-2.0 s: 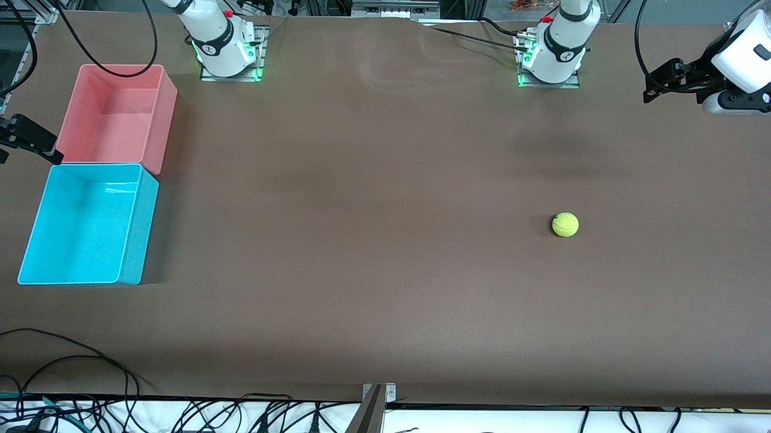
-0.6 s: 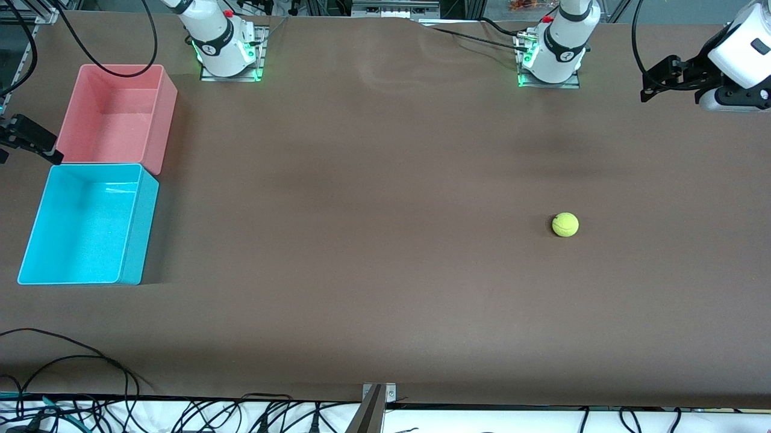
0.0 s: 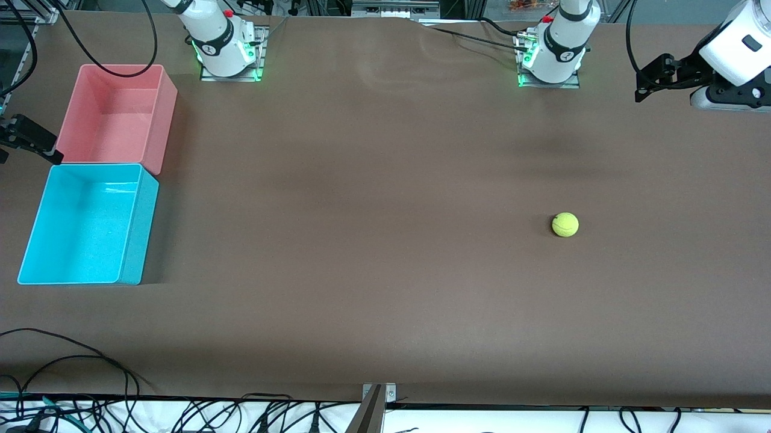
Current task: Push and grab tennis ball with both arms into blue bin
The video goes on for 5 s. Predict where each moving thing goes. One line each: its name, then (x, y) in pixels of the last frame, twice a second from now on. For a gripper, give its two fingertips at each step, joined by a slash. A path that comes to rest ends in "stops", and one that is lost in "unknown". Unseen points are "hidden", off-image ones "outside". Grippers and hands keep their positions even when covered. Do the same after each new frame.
robot's left gripper: (638, 101)/(688, 104) (632, 100)/(682, 105) (633, 102)/(683, 106) (631, 102)/(681, 106) (631, 102)/(681, 106) (631, 102)/(681, 106) (634, 102)/(684, 106) (627, 128)/(676, 133) (613, 150)/(658, 153) (602, 172)/(643, 174) (590, 180)/(628, 181)

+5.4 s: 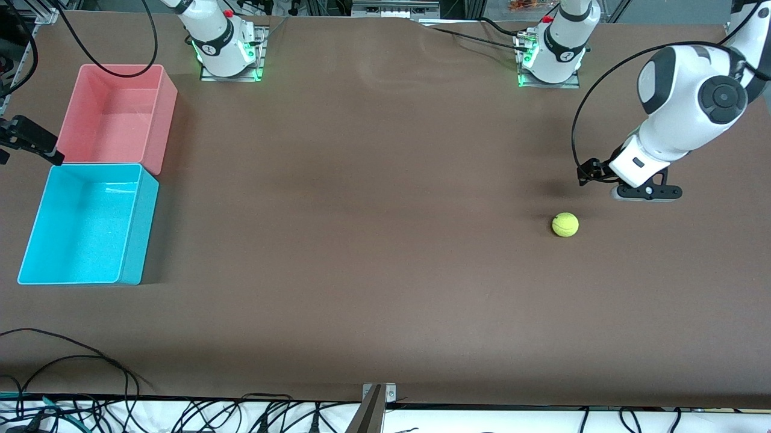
robot's left gripper: (580, 184)/(616, 186) (572, 192)/(605, 193) (574, 196)/(589, 198) (580, 197)/(580, 197) (584, 199)/(584, 199) (596, 211)/(596, 211) (588, 217)/(588, 217) (582, 217)/(582, 217) (585, 227)/(585, 227) stops
robot's right gripper: (8, 159)/(59, 161) (8, 159)/(59, 161) (8, 160)/(59, 161) (8, 160)/(59, 161) (8, 160)/(59, 161) (8, 159)/(59, 161) (46, 165)/(97, 162) (51, 168)/(102, 164) (52, 168)/(102, 164) (54, 169)/(104, 165) (61, 177)/(110, 173)

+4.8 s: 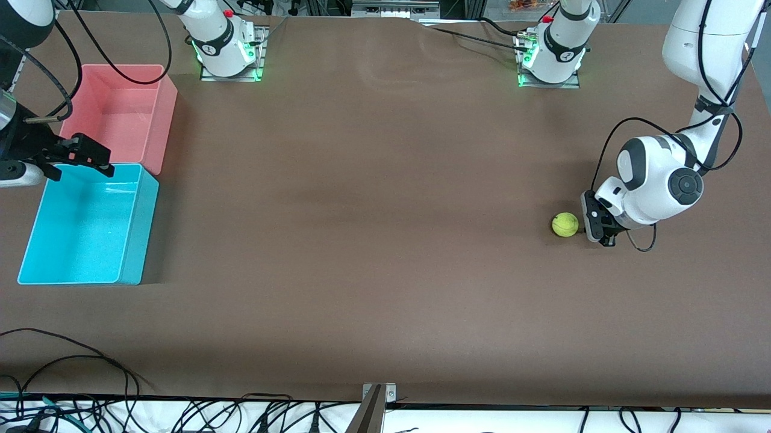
yellow-green tennis ball: (565, 225) (561, 225) (515, 225) (463, 223) (430, 217) (397, 210) (370, 203) (362, 194) stops
robot's left gripper: (586, 233)/(586, 233) (579, 231)/(579, 231) (550, 230)/(550, 230) (567, 230)/(567, 230) (567, 229)/(568, 229) (568, 229)/(568, 229) (581, 222)/(584, 229) (613, 196)/(630, 224) (652, 183)/(684, 214) (671, 155)/(716, 179) (700, 109)/(754, 125)
robot's right gripper: (61, 176)/(109, 173) (61, 177)/(110, 173) (61, 177)/(110, 173) (61, 177)/(110, 173) (64, 177)/(113, 173) (99, 173)/(149, 163) (194, 171)/(240, 161) (255, 184)/(295, 184) (307, 190)/(341, 197) (337, 185)/(369, 193) (343, 187)/(375, 193)

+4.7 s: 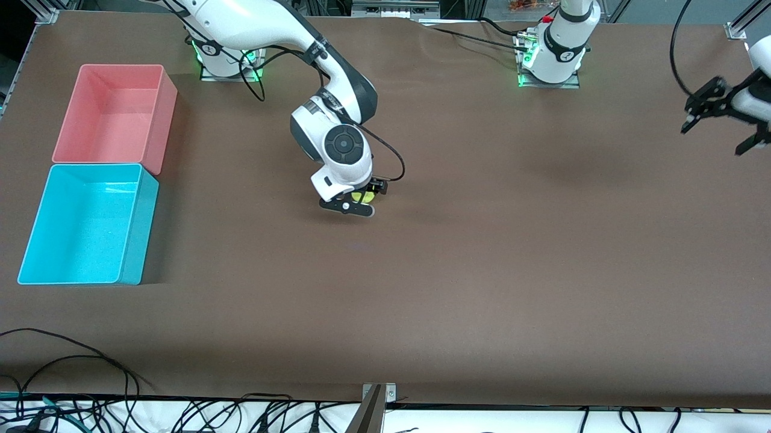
yellow-green tennis ball: (363, 194) (363, 194) (363, 194) (362, 195) (354, 200) (320, 211) (254, 205) (210, 195) (172, 185) (145, 183) (118, 181)
robot's left gripper: (683, 136)/(732, 156) (702, 90)/(756, 100) (693, 87)/(744, 89) (692, 87)/(742, 86) stops
robot's right gripper: (341, 186)/(373, 192) (345, 187)/(376, 192) (347, 188)/(377, 193) (350, 191)/(371, 194) (342, 197)/(364, 201) (308, 206)/(333, 209) (240, 205)/(269, 206) (179, 197)/(208, 197) (158, 185)/(186, 185) (126, 176)/(152, 174) (102, 181)/(128, 176)

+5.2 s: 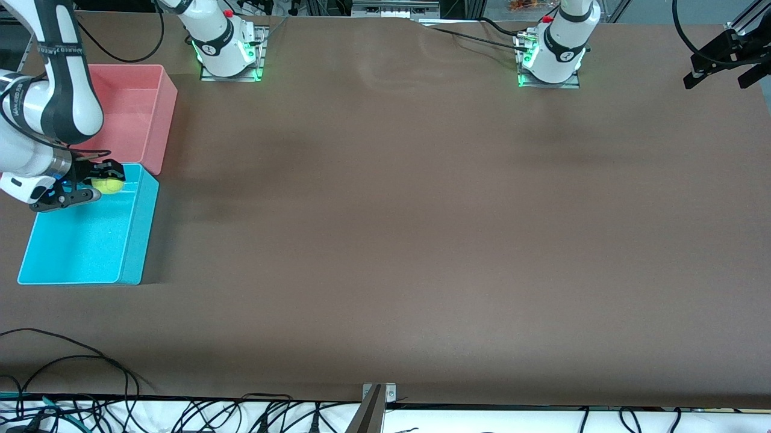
yellow-green tennis ball: (108, 180) (111, 183) (116, 187) (120, 190) (122, 191) stops
robot's right gripper: (96, 183)/(121, 177) (100, 186)/(122, 179) (105, 189)/(127, 183) (111, 192)/(132, 186) (100, 195)/(131, 186) (71, 190)/(103, 181) (22, 187)/(63, 184) (6, 187)/(51, 182) (4, 181)/(52, 181) (43, 162)/(88, 162) (34, 146)/(82, 145)

